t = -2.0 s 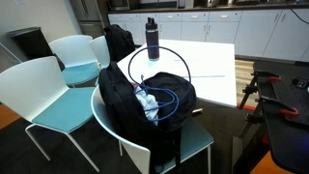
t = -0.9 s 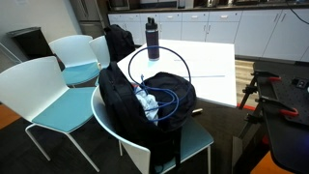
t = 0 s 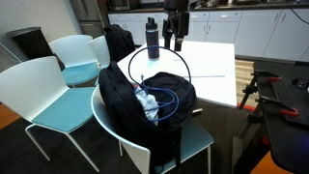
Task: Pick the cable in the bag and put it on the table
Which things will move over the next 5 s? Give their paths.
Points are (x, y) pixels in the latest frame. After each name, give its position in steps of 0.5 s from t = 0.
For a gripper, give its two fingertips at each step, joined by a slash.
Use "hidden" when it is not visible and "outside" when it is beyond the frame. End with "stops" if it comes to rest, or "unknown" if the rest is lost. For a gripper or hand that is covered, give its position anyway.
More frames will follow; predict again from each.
blue coiled cable: (160, 88) (160, 88) (161, 94) (162, 103) (163, 105) (165, 107) (164, 107) (164, 100) (163, 90) (169, 81) (183, 55)
gripper: (167, 50)/(177, 52) (168, 52)/(179, 53) (157, 80)/(170, 88) (156, 110)/(172, 122) (153, 113)/(167, 128) (151, 121)/(161, 133) (154, 128)/(157, 131) (161, 126)/(162, 128) (174, 104)/(175, 105) (173, 83)/(174, 84) (177, 37)/(177, 36)

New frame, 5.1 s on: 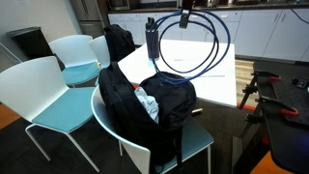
blue coiled cable: (187, 47) (209, 36) (225, 24) (222, 22) (220, 9) (211, 11) (207, 13) (201, 17) (193, 26) (188, 32) (184, 37)
gripper: (182, 28)/(182, 27) (204, 16)/(204, 15) (219, 9)/(219, 9) (216, 6)/(216, 6) outside outside (207, 4)/(206, 4) (199, 8)/(198, 8) (192, 15)/(191, 16) (186, 22)/(184, 22) (186, 20)/(179, 23)

